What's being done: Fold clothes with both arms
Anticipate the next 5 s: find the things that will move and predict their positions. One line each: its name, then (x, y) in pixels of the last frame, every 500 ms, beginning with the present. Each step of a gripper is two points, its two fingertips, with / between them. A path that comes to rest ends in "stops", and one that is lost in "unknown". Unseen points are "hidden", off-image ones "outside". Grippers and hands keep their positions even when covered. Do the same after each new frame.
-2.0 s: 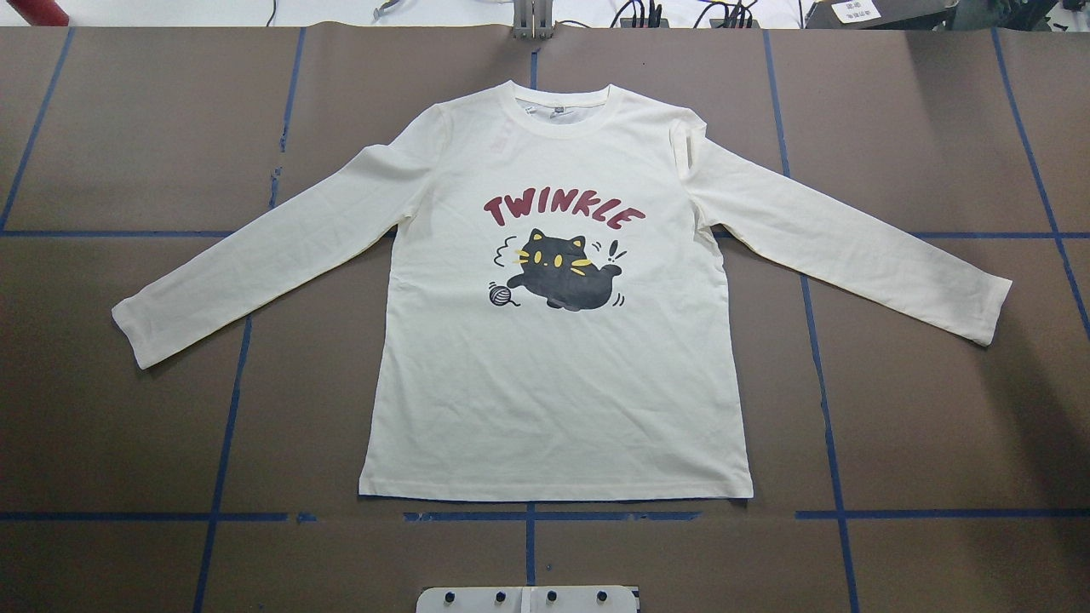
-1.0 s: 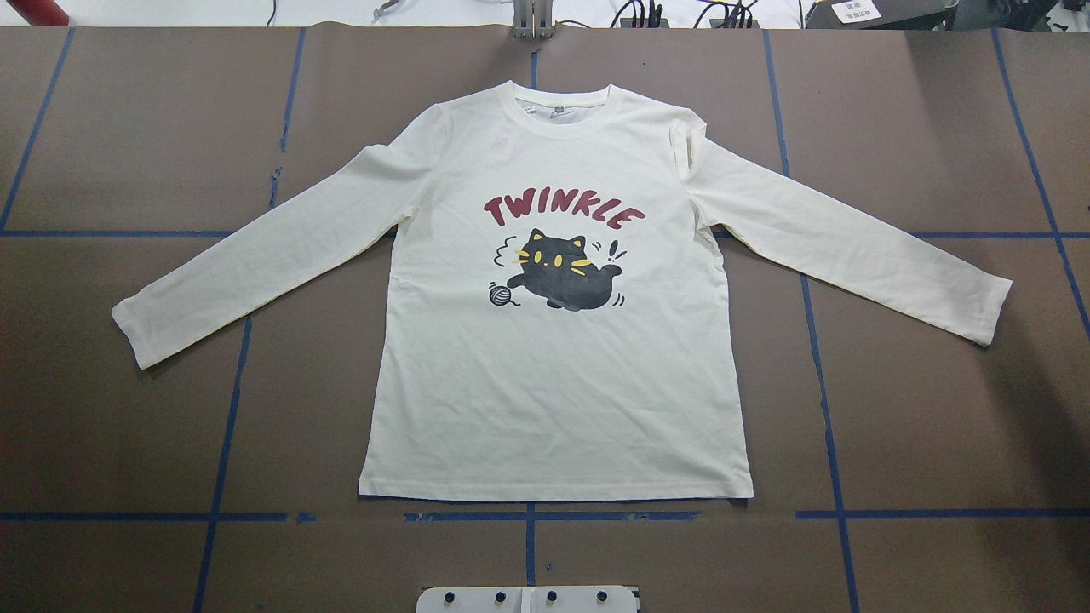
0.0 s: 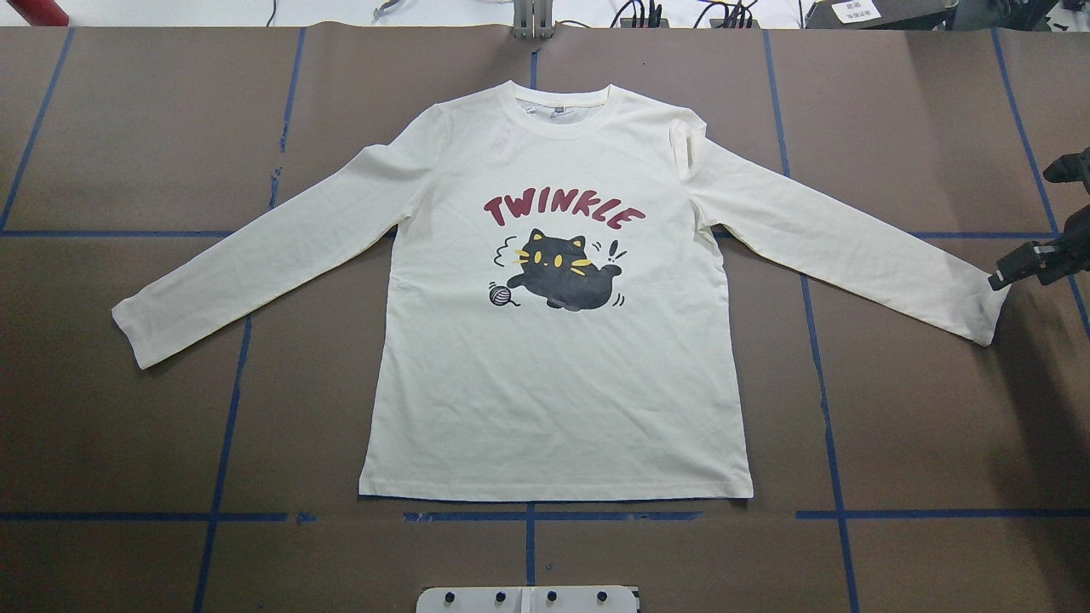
white long-sleeve cat shirt: (557, 291) (557, 291) (557, 291) (543, 291) (530, 292) (520, 294) (509, 295) stops
robot's left gripper: outside outside outside outside outside outside outside (4, 216)/(59, 226) (91, 272)/(144, 279) (110, 289)/(151, 293) (108, 302)/(143, 305)
robot's right gripper: (992, 285)/(1039, 279) (979, 282)/(1015, 278) (989, 288)/(990, 288) (890, 225)/(891, 225) (613, 169)/(614, 169) (418, 198)/(419, 198) (354, 234)/(369, 238) (362, 173)/(430, 203) (556, 122)/(616, 157) (597, 131)/(655, 161) (600, 133)/(658, 164)

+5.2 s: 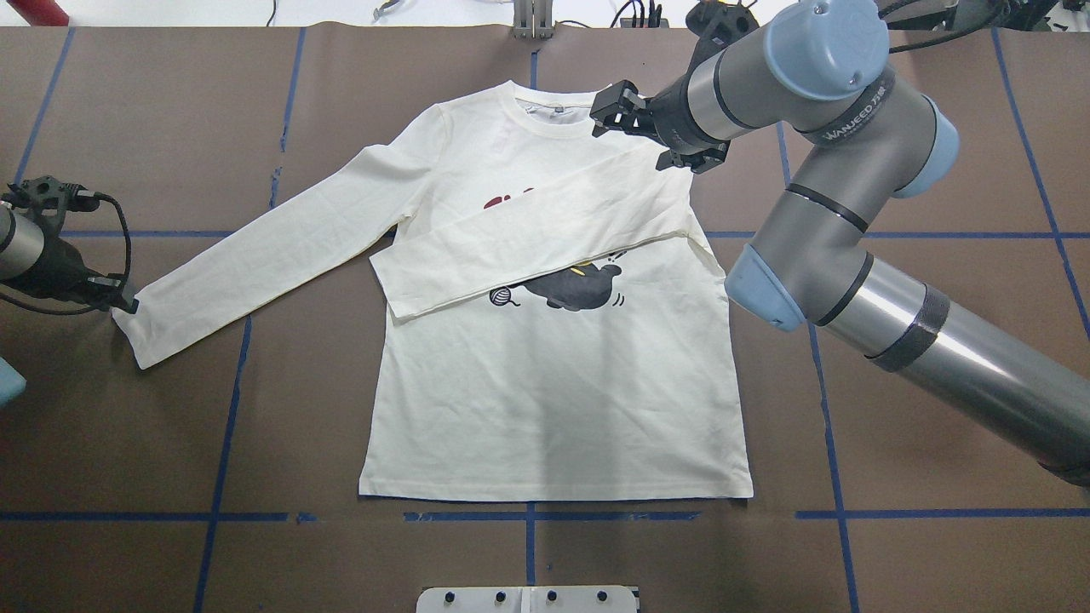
white long-sleeve cat shirt: (504, 296) (506, 296) (512, 296) (547, 297) stops
robot's left gripper: (109, 305)/(140, 308) (129, 310)/(130, 311) (196, 280)/(197, 280) (468, 192)/(469, 192) (643, 217)/(644, 217) (682, 232)/(683, 231) (695, 225)/(725, 213) (585, 187)/(627, 169) (468, 158)/(509, 145) (449, 157)/(489, 145) (443, 161)/(483, 148)
robot's right gripper: (598, 131)/(656, 162) (598, 125)/(657, 157) (678, 89)/(736, 126) (802, 84)/(857, 119) (881, 99)/(936, 133) (889, 100)/(944, 134) (877, 108)/(932, 143) (778, 223)/(834, 256) (687, 372)/(740, 399) (696, 451)/(747, 478) (714, 473)/(762, 500)

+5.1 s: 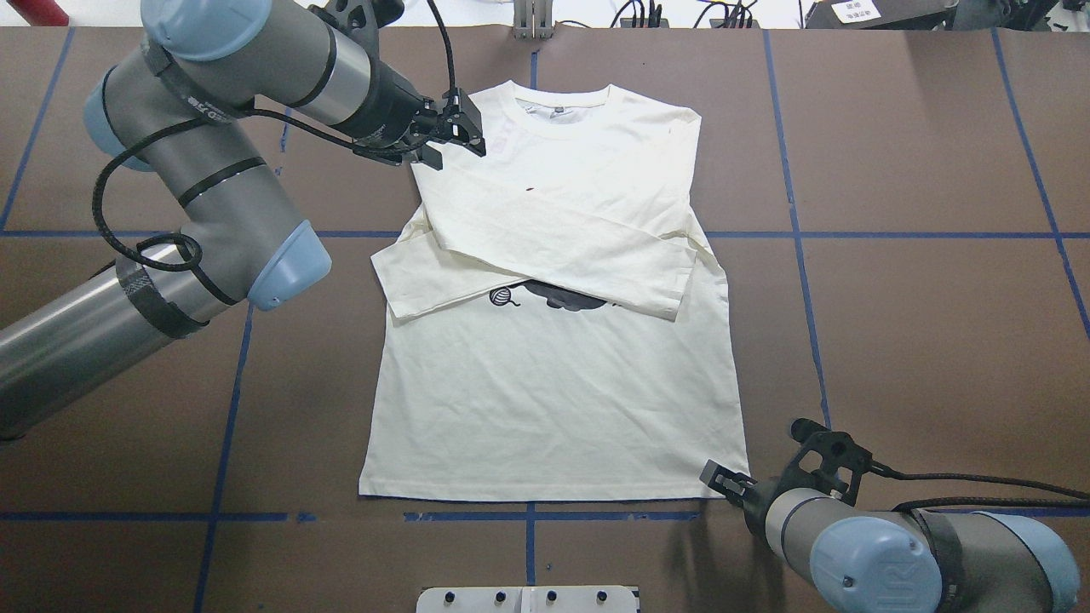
robot's left gripper: (443, 161)/(483, 148) (443, 162)/(483, 149) (439, 167)/(479, 152) (406, 288)/(444, 273) (384, 421)/(427, 407) (367, 470)/(410, 457) (353, 480)/(395, 467) (349, 488)/(389, 477) (352, 495)/(387, 485) (362, 494)/(379, 490) (377, 492)/(377, 491)
robot's right gripper: (715, 474)/(762, 499) (726, 478)/(754, 494) (736, 487)/(738, 488) (735, 478)/(736, 479) (733, 476)/(734, 476) (731, 474)/(732, 475) (730, 471)/(732, 472) stops

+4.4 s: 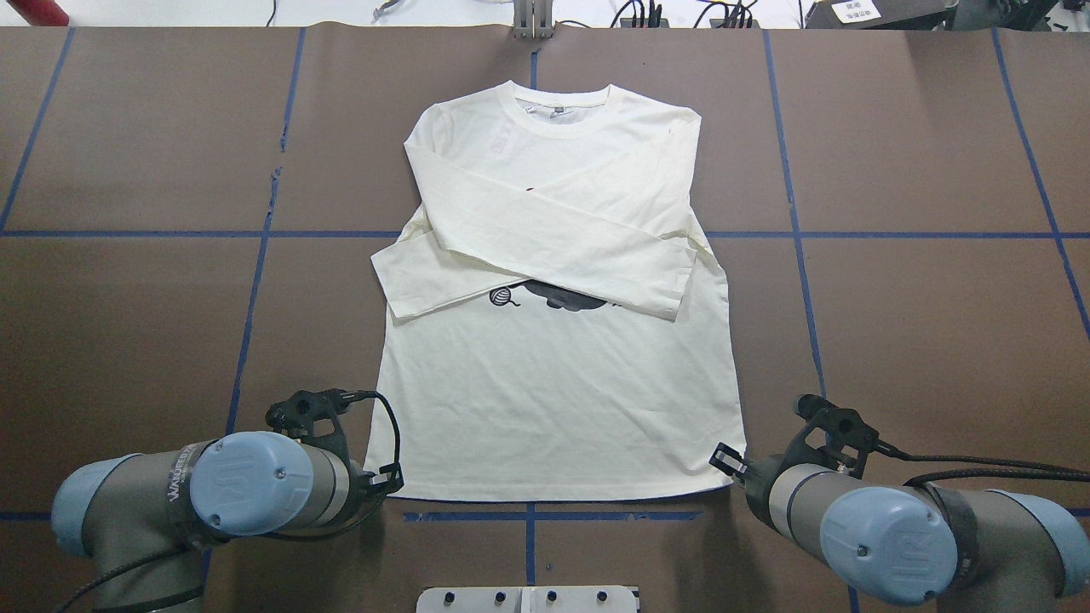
white long-sleeve cat shirt: (555, 298) (554, 310) (552, 321) (550, 333) (543, 287) (545, 252) (543, 236) (537, 220) (532, 211) stops
robot's left gripper: (355, 496)/(383, 488) (376, 492)/(377, 492) (352, 506)/(353, 506) (393, 529)/(394, 528) (381, 364)/(382, 364) (393, 247)/(394, 247) (385, 182)/(386, 182) (374, 156)/(374, 156) (357, 132)/(358, 132) (358, 134)/(359, 134) (360, 144)/(363, 143)
robot's right gripper: (734, 467)/(735, 468) (736, 466)/(737, 467) (751, 476)/(752, 477) (749, 496)/(751, 497) (731, 374)/(732, 375) (714, 240)/(716, 240) (702, 180)/(703, 181) (695, 155)/(697, 155) (694, 146)/(695, 146) (691, 147)/(692, 148) (682, 135)/(683, 136)

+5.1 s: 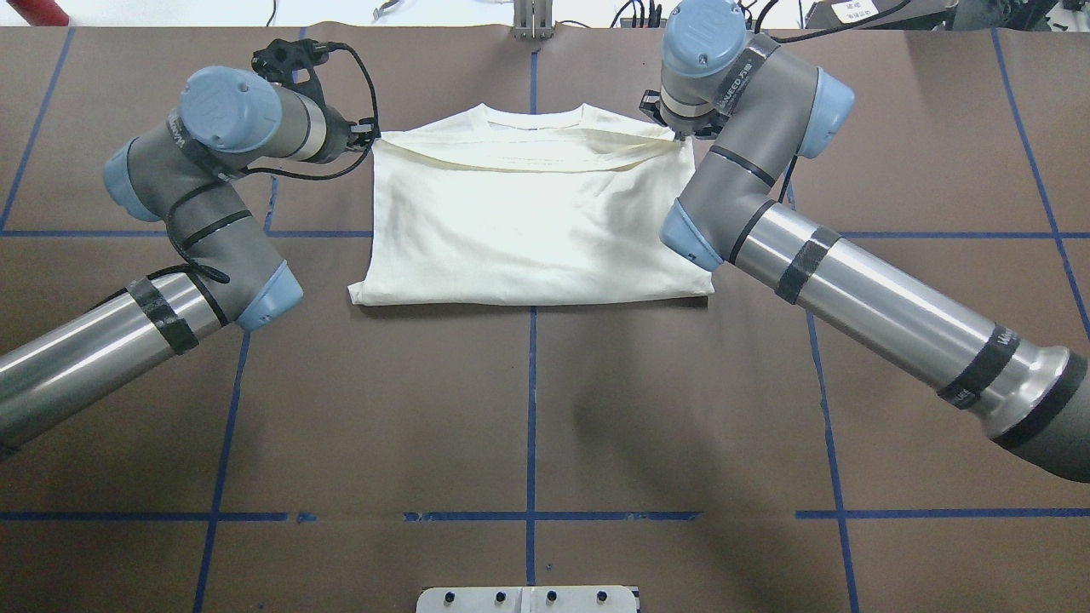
white long-sleeve cat shirt: (533, 209) (533, 209) (533, 209) (533, 209) (533, 209) (533, 209) (535, 212) (539, 219) (552, 243) (594, 316) (605, 356)
robot's left gripper: (360, 145)/(363, 145) (362, 148)/(370, 146) (364, 147)/(371, 145) (364, 147)/(372, 145) (362, 148)/(371, 145) (362, 148)/(375, 145) (364, 147)/(376, 144) (367, 149)/(379, 147) (375, 155)/(387, 153) (387, 164)/(401, 161) (425, 211)/(441, 208)
robot's right gripper: (681, 135)/(682, 135) (680, 133)/(681, 134) (677, 118)/(706, 127) (667, 158)/(721, 178) (665, 230)/(717, 255) (682, 252)/(719, 269) (698, 273)/(699, 273) (703, 293)/(704, 293) (708, 355)/(708, 355) (716, 484)/(716, 484) (723, 593)/(725, 595)

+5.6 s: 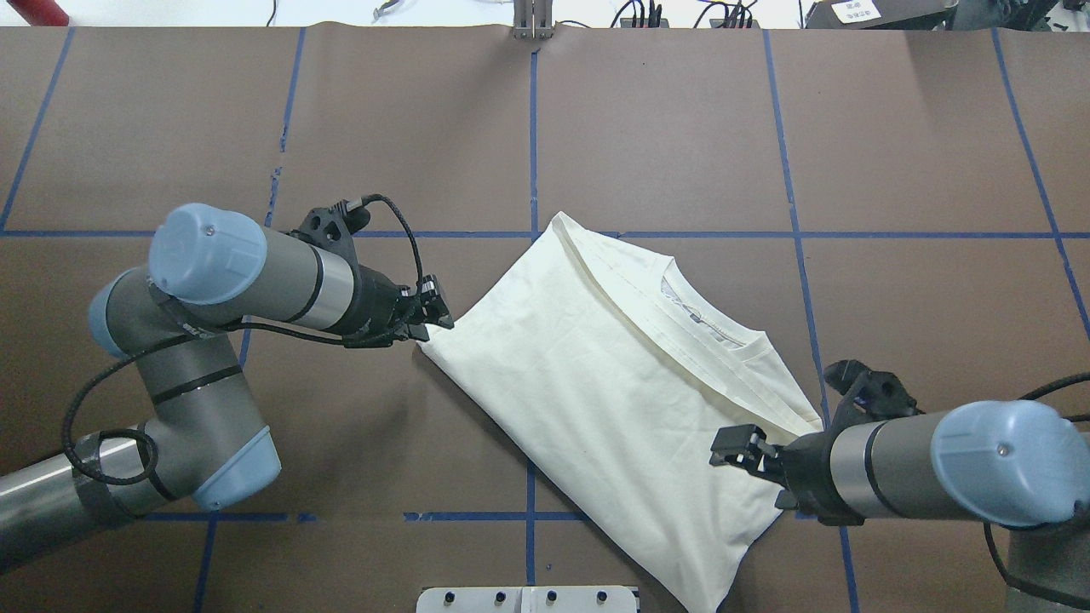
white long-sleeve cat shirt: (618, 405) (618, 405) (618, 405) (611, 400) (574, 359) (542, 319) (529, 296) (517, 273) stops
robot's left gripper: (429, 334)/(453, 322) (435, 366)/(461, 354) (431, 360)/(451, 350) (429, 325)/(431, 323) (420, 202)/(423, 201) (428, 111)/(434, 108) (389, 151)/(409, 141) (385, 158)/(404, 148) stops
robot's right gripper: (715, 459)/(772, 496) (717, 395)/(776, 436) (718, 390)/(777, 431) (714, 392)/(774, 433) (692, 381)/(750, 421) (650, 354)/(706, 393) (588, 374)/(650, 397) (570, 384)/(634, 389) (619, 379)/(682, 372) (614, 375)/(676, 381) (584, 386)/(630, 411)

